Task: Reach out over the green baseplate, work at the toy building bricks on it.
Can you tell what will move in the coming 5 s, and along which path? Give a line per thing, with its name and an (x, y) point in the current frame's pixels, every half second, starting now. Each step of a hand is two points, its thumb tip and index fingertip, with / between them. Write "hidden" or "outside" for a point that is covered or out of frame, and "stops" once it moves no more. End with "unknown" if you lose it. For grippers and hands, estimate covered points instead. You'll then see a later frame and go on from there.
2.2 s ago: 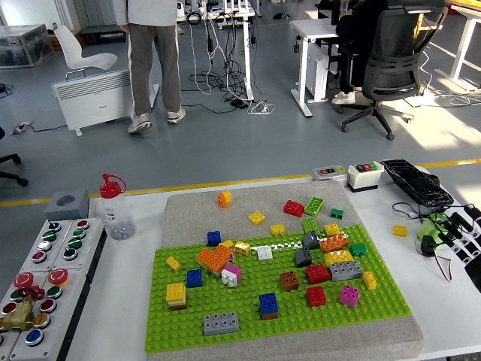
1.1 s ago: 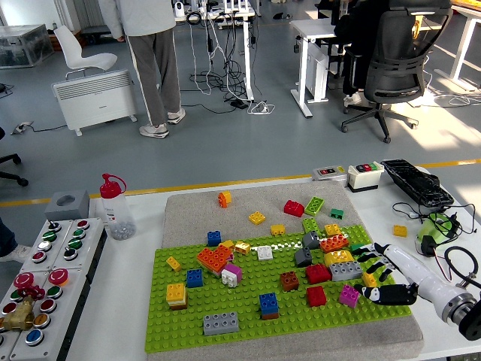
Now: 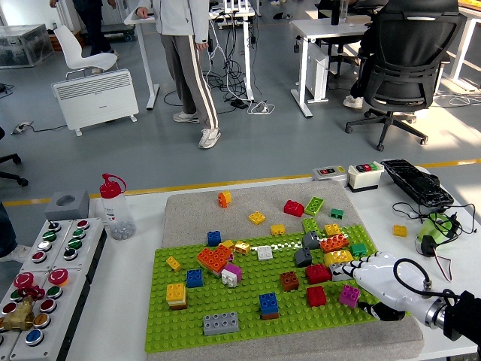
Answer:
magenta square toy brick: (349, 296) (349, 296) (349, 296) (349, 297) (348, 298) (347, 298) (345, 295) (326, 280) (298, 276) (276, 286) (269, 294)
white five-fingered robot hand: (358, 304)/(336, 269) (360, 304)/(337, 277) (358, 305)/(337, 283) (356, 304)/(335, 285) (355, 304)/(335, 288) (354, 304)/(336, 290) (351, 302)/(334, 288) (332, 289)/(316, 271) (303, 284)/(287, 266) (282, 293)/(264, 277) (275, 301)/(257, 286)

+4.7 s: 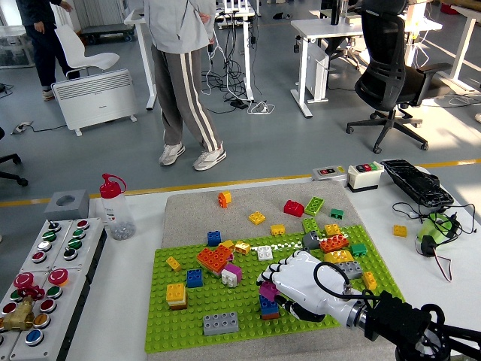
white five-fingered robot hand: (276, 298)/(258, 283) (274, 303)/(256, 289) (274, 304)/(258, 292) (274, 303)/(259, 292) (273, 303)/(259, 292) (269, 302)/(256, 289) (269, 302)/(255, 287) (268, 301)/(254, 285) (268, 305)/(254, 289) stops

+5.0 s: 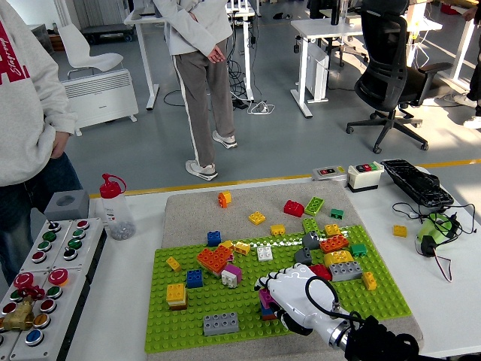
white five-fingered robot hand: (270, 305)/(256, 289) (270, 305)/(255, 288) (270, 306)/(256, 288) (268, 305)/(254, 285) (278, 285)/(265, 261) (286, 281)/(271, 279) (273, 295)/(259, 298) (272, 299)/(258, 304) (277, 296)/(263, 302) stops

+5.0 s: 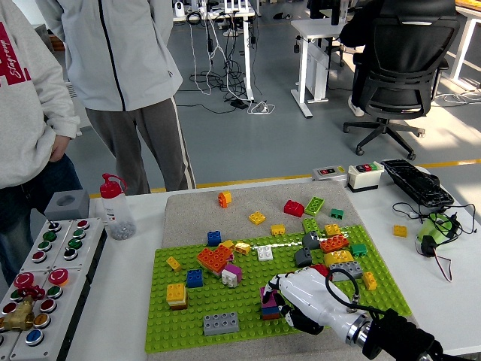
white five-fingered robot hand: (276, 296)/(264, 302) (277, 299)/(265, 303) (277, 299)/(265, 304) (278, 294)/(267, 299) (288, 277)/(276, 279) (320, 282)/(309, 266) (331, 290)/(321, 261) (317, 301)/(306, 272) (315, 307)/(303, 278) (317, 308)/(304, 281) (318, 306)/(307, 282)

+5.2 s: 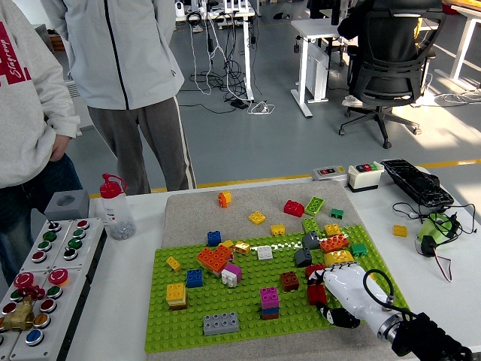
red square toy brick: (316, 295) (316, 287) (290, 267) (268, 275) (263, 288) (266, 287) (265, 289) (267, 289) stops
white five-fingered robot hand: (318, 304)/(309, 282) (317, 296)/(307, 274) (292, 278)/(283, 255) (270, 286)/(259, 263) (265, 298)/(253, 276) (268, 296)/(256, 275) (267, 299)/(255, 278) (270, 299)/(258, 278) stops

